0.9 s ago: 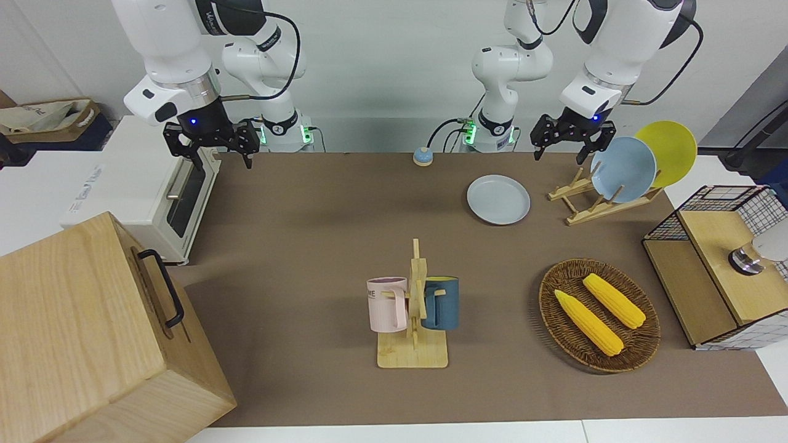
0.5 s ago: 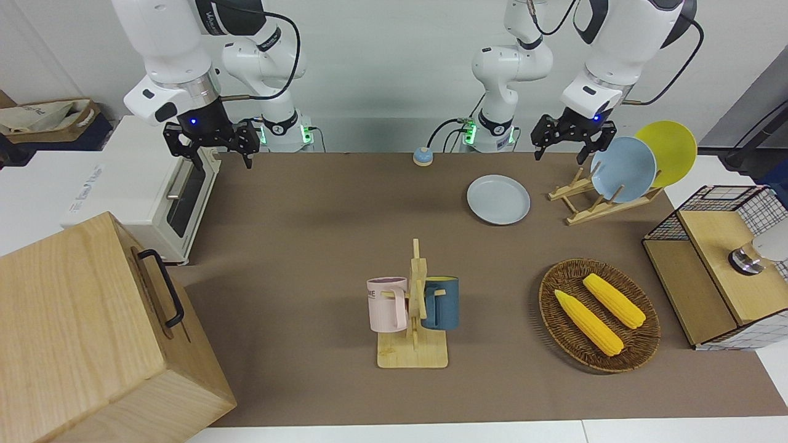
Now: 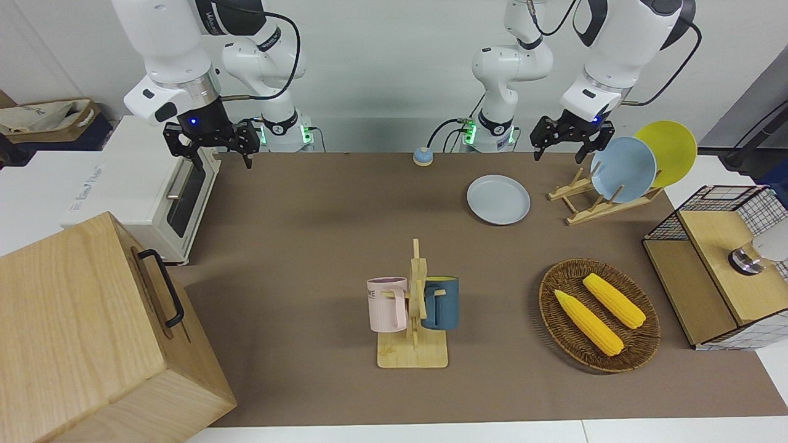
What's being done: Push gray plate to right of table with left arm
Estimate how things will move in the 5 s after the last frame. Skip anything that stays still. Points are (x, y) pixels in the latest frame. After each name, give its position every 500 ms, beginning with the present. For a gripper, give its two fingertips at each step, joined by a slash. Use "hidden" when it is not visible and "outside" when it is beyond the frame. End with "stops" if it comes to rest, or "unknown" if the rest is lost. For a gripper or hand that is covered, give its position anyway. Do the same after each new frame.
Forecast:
right gripper: (536, 161)/(577, 165) (531, 160)/(571, 163) (520, 169)/(556, 170) (515, 172)/(550, 174) (512, 180)/(546, 180) (513, 187)/(546, 188) (513, 197)/(544, 198) (511, 204)/(541, 205) (514, 206)/(536, 207) (520, 206)/(530, 207) (519, 207)/(522, 207)

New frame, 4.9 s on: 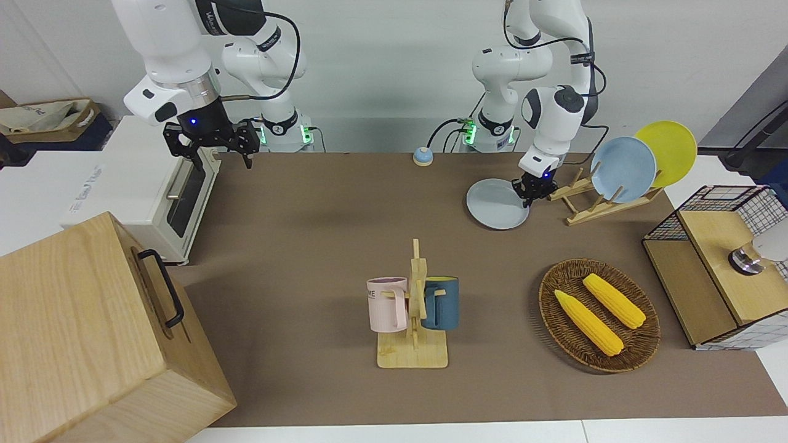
gray plate: (497, 203) (481, 204) (469, 204) (407, 202) (376, 202) (353, 202) (330, 206) (321, 208) stops
right gripper: (523, 207)/(527, 207) (506, 206)/(510, 206) (494, 206)/(497, 206) (433, 202)/(436, 202) (403, 201)/(406, 201) (380, 200)/(384, 200) (356, 204)/(361, 204) (336, 209)/(355, 208) (334, 209)/(364, 206) (343, 210)/(374, 208) (403, 190)/(438, 190)

